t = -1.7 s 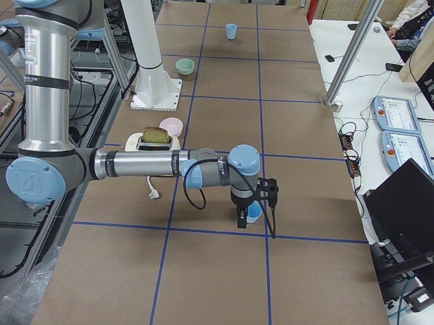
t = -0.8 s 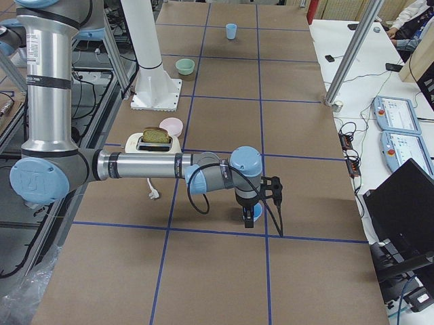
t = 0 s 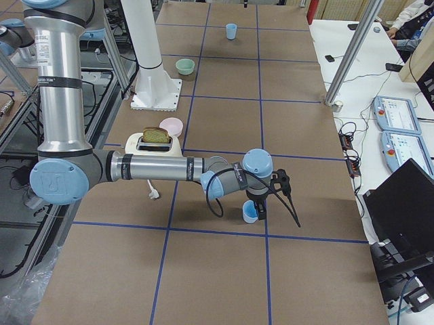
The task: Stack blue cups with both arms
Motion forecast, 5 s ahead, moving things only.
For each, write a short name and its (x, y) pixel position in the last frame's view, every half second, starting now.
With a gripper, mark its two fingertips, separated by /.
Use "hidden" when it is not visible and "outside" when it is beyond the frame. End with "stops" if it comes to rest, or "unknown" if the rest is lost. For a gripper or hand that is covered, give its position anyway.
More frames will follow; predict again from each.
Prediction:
light blue cup: (231, 31) (231, 31) (231, 31) (231, 31) (231, 31) (231, 30) (231, 30) (232, 30) (237, 33) (242, 37) (244, 46)
robot's left gripper: (245, 3)/(245, 8) (237, 10)/(236, 15) (234, 14)/(233, 19) (233, 17)/(232, 22) (232, 21)/(232, 25) (232, 26)/(231, 30) (230, 29)/(230, 30) (231, 25)/(230, 25) (239, 25)/(239, 25) (241, 33)/(241, 33) (242, 45)/(242, 45)
robot's right gripper: (254, 193)/(260, 215) (253, 196)/(260, 217) (253, 194)/(261, 215) (256, 199)/(265, 220) (256, 201)/(265, 221) (256, 201)/(265, 221) (255, 201)/(265, 221) (254, 203)/(263, 223) (253, 203)/(262, 222) (252, 206)/(260, 223) (252, 209)/(257, 221)

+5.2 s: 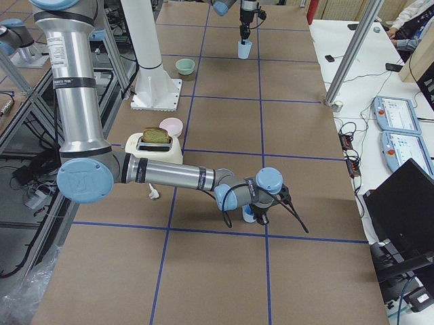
light blue cup: (250, 213) (256, 192) (263, 172) (268, 149) (263, 115) (256, 91) (250, 78) (243, 71) (240, 72) (239, 76) (237, 79)
light blue cup: (244, 49) (242, 61) (240, 73) (238, 84) (237, 89) stops
robot's left gripper: (242, 46)/(242, 46) (240, 55)/(240, 56) (238, 68)/(238, 68) (236, 79)/(236, 79) (236, 85)/(236, 85) (235, 86)/(236, 86) (235, 80)/(237, 86) (240, 63)/(240, 68) (243, 51)/(243, 56) stops
robot's right gripper: (252, 211)/(257, 220) (256, 213)/(256, 213) (267, 194)/(268, 195) (275, 155)/(275, 155) (269, 117)/(269, 117) (260, 90)/(260, 91) (250, 80)/(250, 80) (243, 74)/(243, 74) (242, 75)/(242, 75) (242, 80)/(242, 80) (239, 82)/(239, 82)

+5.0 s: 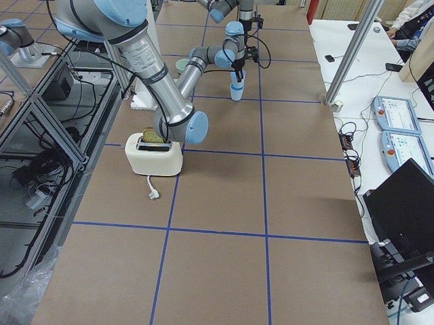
light blue cup: (237, 79) (237, 80) (237, 81) (237, 84) (237, 87) (237, 89) (237, 89) hidden hidden (237, 89) (237, 89)
robot's left gripper: (244, 49)/(243, 54) (243, 49)/(243, 54) (244, 49)/(243, 54) (243, 49)/(243, 54) (244, 48)/(244, 53) (250, 40)/(250, 44) (256, 28)/(255, 32) (259, 13)/(256, 19) (261, 3)/(257, 9) outside/(258, 4) outside
robot's right gripper: (239, 82)/(239, 82) (238, 82)/(238, 82) (240, 83)/(240, 83) (240, 83)/(240, 83) (238, 80)/(240, 86) (245, 75)/(249, 87) (265, 78)/(267, 92) (278, 106)/(282, 120) (276, 143)/(283, 160) (269, 169)/(275, 189) (263, 189)/(264, 213)

